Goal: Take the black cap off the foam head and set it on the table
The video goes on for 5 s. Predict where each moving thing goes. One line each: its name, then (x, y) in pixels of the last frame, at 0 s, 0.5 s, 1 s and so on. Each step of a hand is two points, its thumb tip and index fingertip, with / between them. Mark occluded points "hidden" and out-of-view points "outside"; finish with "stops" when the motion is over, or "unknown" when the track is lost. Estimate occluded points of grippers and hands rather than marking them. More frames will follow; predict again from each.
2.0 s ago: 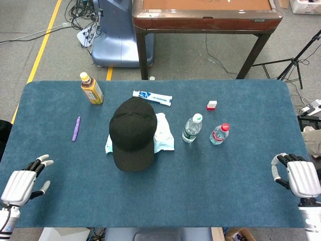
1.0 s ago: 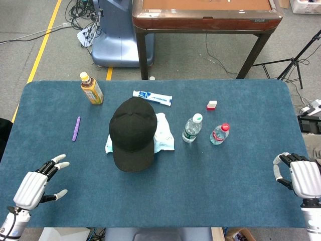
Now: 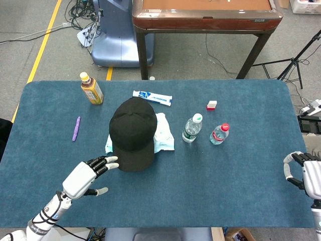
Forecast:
left robot hand: (107, 189)/(118, 165) (115, 185)/(125, 164) (121, 180)/(130, 165) (126, 176)/(132, 163) (126, 173)/(132, 162) (126, 172)/(129, 164) (126, 171)/(127, 165) (126, 170)/(128, 163) (125, 169)/(127, 160) (123, 167)/(127, 160) (122, 166)/(124, 160)
right robot hand: (286, 164)/(284, 162) (291, 164)/(289, 162) (292, 163)/(290, 161) (293, 163)/(292, 161) (299, 164)/(297, 162) (301, 165)/(300, 163) (301, 165)/(299, 163) (300, 165)/(299, 163) (299, 165)/(297, 163) stops

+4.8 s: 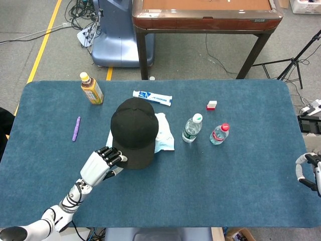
black baseball cap: (134, 133) (133, 132) (132, 129) (133, 126) (133, 123) (133, 120) (133, 116) (134, 112) (132, 107) (125, 100) (111, 95)
left robot hand: (123, 167)/(126, 160) (120, 165)/(121, 161) (118, 158)/(119, 154) (117, 149)/(118, 145) (115, 143)/(115, 138) (114, 137)/(114, 132) (116, 132)/(115, 128) (117, 126)/(117, 122) (115, 117)/(114, 112) (107, 108)/(104, 103) (95, 102)/(92, 98)

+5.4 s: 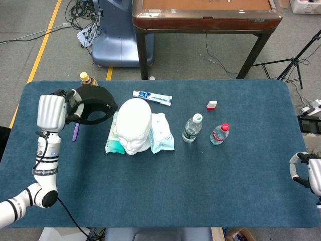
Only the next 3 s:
black baseball cap: (93, 104) (75, 102) (66, 108) (70, 137) (70, 149) (73, 151) (73, 151)
left robot hand: (83, 104)/(80, 99) (67, 105)/(65, 101) (64, 126)/(63, 121) (66, 163)/(67, 155) (59, 185)/(64, 166) (51, 195)/(56, 169) (54, 192)/(54, 176)

